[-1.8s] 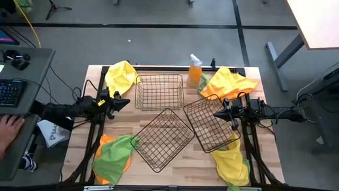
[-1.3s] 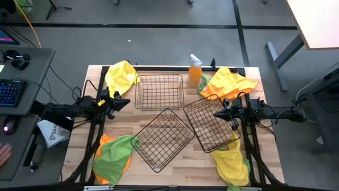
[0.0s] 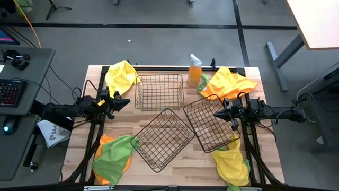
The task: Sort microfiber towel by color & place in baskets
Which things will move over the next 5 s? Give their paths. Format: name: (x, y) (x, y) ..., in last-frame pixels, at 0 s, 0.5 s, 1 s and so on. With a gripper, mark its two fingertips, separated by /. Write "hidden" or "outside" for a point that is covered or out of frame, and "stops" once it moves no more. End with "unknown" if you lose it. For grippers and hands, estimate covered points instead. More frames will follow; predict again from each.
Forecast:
robot's right gripper: (214, 115)/(214, 115) (214, 115)/(214, 115) (217, 110)/(217, 110) (220, 104)/(220, 104) (219, 111)/(219, 111) (218, 102)/(218, 102) (217, 111)/(217, 111) (218, 111)/(218, 111) (221, 87)/(221, 87) (220, 78)/(225, 78) (232, 90)/(239, 93)

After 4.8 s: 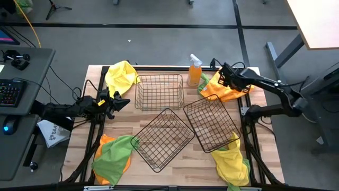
orange microfiber towel: (227, 85) (227, 85) (225, 84) (221, 88) (211, 103) (207, 121) (208, 131) stops
robot's left gripper: (130, 101)/(130, 101) (130, 101)/(130, 101) (130, 101)/(130, 101) (130, 101)/(130, 101) (130, 101)/(130, 101) (130, 101)/(130, 101) (130, 101)/(130, 101) (130, 101)/(130, 101) (126, 96)/(126, 96) (124, 112)/(123, 113) (113, 131)/(113, 136)
robot's right gripper: (228, 85)/(235, 88) (228, 88)/(234, 93) (231, 84)/(232, 85) (233, 51)/(233, 51) (218, 87)/(218, 87) (210, 117)/(210, 117) (216, 129)/(218, 125) (211, 136)/(215, 125) (192, 122)/(198, 114) (180, 91)/(187, 86) (179, 85)/(186, 81)

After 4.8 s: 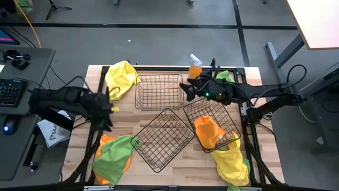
orange microfiber towel: (110, 159) (110, 159) (110, 159) (110, 159) (110, 159) (110, 158) (113, 144) (124, 129) (169, 108) (197, 105) (203, 117)
green microfiber towel: (114, 158) (114, 158) (113, 158) (113, 158) (113, 158) (114, 156) (123, 151) (127, 149) stops
robot's left gripper: (112, 127)/(111, 131) (110, 136)/(110, 142) (104, 136)/(104, 142) (110, 133)/(109, 139) (104, 135)/(102, 141) (102, 137)/(103, 137) (102, 137)/(102, 137) (109, 132)/(109, 132) (163, 93)/(163, 93) (209, 103)/(209, 103) (216, 115)/(216, 115)
robot's right gripper: (180, 84)/(187, 80) (180, 87)/(186, 82) (180, 93)/(186, 87) (180, 99)/(184, 91) (180, 96)/(185, 89) (181, 94)/(186, 87) (181, 93)/(186, 85) (178, 90)/(182, 82) (206, 78)/(204, 67) (232, 68)/(229, 56) (227, 74)/(224, 62)

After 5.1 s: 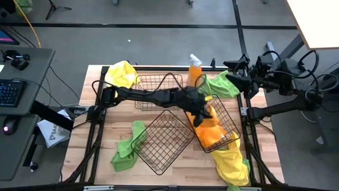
green microfiber towel: (218, 86) (218, 86) (218, 86) (218, 87) (217, 88) (216, 89) (196, 87) (176, 85) (169, 89) (166, 93) (165, 95)
robot's left gripper: (212, 118)/(212, 118) (200, 123)/(200, 128) (171, 95)/(173, 101) (153, 90)/(154, 95) (144, 83)/(145, 89) (141, 74)/(142, 80) (134, 57)/(134, 64) (128, 52)/(127, 58) (128, 58)/(125, 64) (124, 70)/(120, 77) (133, 103)/(129, 107)
robot's right gripper: (226, 75)/(224, 64) (218, 77)/(219, 67) (211, 76)/(221, 74) (216, 77)/(225, 77) (214, 86)/(222, 89) (214, 91)/(216, 92) (226, 62)/(226, 62) (190, 75)/(190, 75) (166, 83)/(166, 83) (164, 88)/(170, 84) (165, 96)/(170, 87)

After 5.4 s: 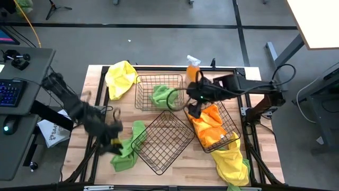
green microfiber towel: (127, 149) (128, 148) (129, 147) (124, 148) (115, 151) (139, 95) (150, 82) (157, 84) (161, 86) (160, 91) (160, 92)
robot's left gripper: (123, 149)/(122, 154) (123, 152)/(124, 160) (125, 148)/(127, 155) (123, 152)/(123, 152) (109, 153)/(109, 153) (127, 82)/(127, 82) (158, 80)/(158, 80) (160, 79)/(160, 79) (152, 61)/(156, 67) (163, 89)/(166, 95) (155, 94)/(159, 100)
robot's right gripper: (186, 105)/(192, 93) (194, 106)/(199, 93) (193, 105)/(199, 93) (193, 106)/(199, 93) (194, 106)/(199, 93) (188, 100)/(194, 88) (184, 90)/(192, 79) (184, 87)/(193, 78) (185, 87)/(194, 79) (193, 91)/(202, 81) (204, 92)/(212, 81)

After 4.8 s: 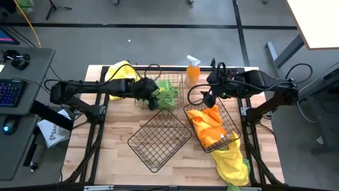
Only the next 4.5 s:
yellow microfiber towel: (230, 162) (230, 162) (230, 162) (230, 162) (230, 162) (230, 162) (211, 140) (179, 109) (170, 119) (160, 128)
robot's left gripper: (155, 91)/(159, 98) (157, 85)/(162, 91) (159, 85)/(162, 91) (156, 91)/(158, 97) (155, 86)/(156, 93) (154, 85)/(154, 92) (134, 63)/(130, 71) (126, 61)/(121, 70) (108, 57)/(102, 67) (111, 59)/(105, 69)
robot's right gripper: (201, 92)/(210, 81) (207, 91)/(216, 79) (210, 106)/(218, 96) (228, 153)/(236, 144) (230, 154)/(241, 147) (236, 151)/(237, 150) (224, 120)/(224, 120) (184, 114)/(184, 114) (162, 125)/(162, 125) (162, 119)/(162, 119)

